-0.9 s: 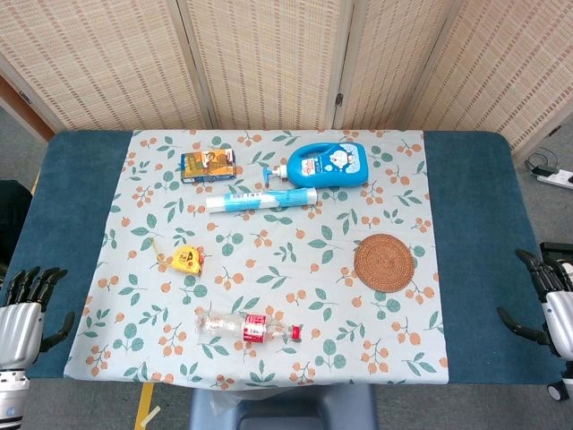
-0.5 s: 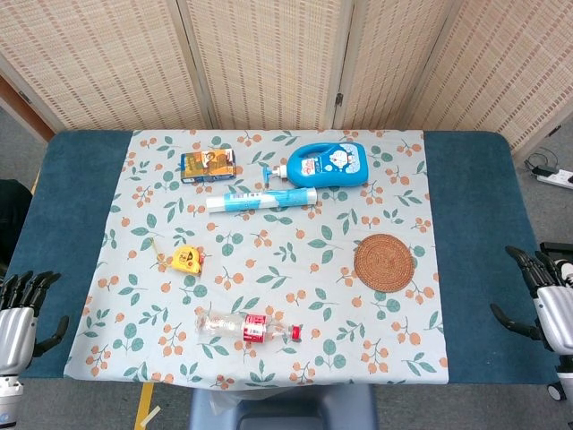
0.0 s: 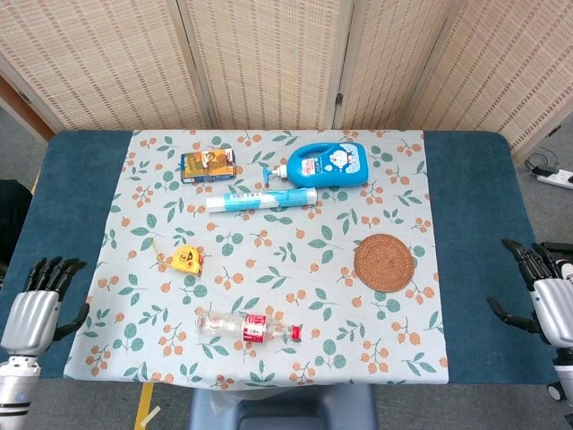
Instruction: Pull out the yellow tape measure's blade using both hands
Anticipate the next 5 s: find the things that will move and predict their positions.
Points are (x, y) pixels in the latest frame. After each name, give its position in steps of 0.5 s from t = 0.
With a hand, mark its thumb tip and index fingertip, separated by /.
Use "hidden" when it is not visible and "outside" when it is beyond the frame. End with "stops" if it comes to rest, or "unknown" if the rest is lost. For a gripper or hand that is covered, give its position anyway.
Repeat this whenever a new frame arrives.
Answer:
yellow tape measure: (187, 260) (187, 260) (187, 260) (187, 260) (188, 261) (214, 254) (256, 248) (282, 242) (292, 241) stops
left robot hand: (87, 305)/(85, 263) (159, 277)/(170, 230) (174, 276)/(189, 236) (179, 272)/(193, 239) (182, 272)/(192, 244) (209, 268)/(218, 238) (252, 264)/(259, 231) (279, 259)/(284, 224) (290, 257)/(293, 222) stops
right robot hand: (489, 298)/(502, 240) (490, 298)/(504, 239) (491, 300)/(506, 242) (494, 302)/(509, 245) (496, 302)/(511, 245) (452, 292)/(460, 232) (368, 284)/(364, 227) (326, 271)/(320, 215) (312, 263)/(307, 207) (308, 261)/(303, 206) (309, 256)/(306, 201)

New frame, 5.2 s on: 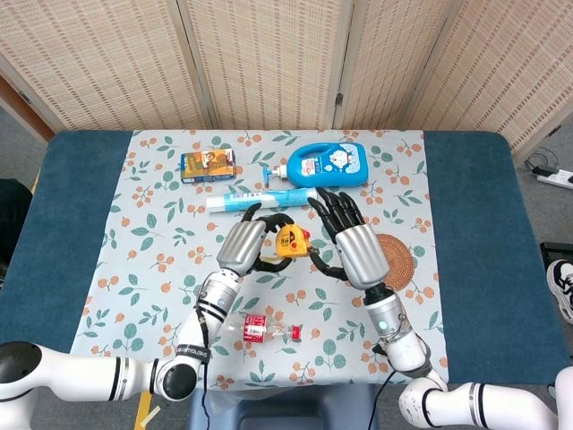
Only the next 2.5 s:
yellow tape measure: (293, 242) (288, 237) (288, 236) (287, 236) (279, 236) (261, 239)
left robot hand: (290, 259)/(294, 223) (287, 254)/(290, 220) (287, 253)/(289, 219) (286, 253)/(288, 219) (278, 253)/(280, 220) (260, 254)/(263, 223)
right robot hand: (312, 254)/(309, 199) (317, 245)/(311, 223) (317, 244)/(315, 235) (317, 243)/(315, 236) (325, 241)/(322, 235) (341, 240)/(338, 235)

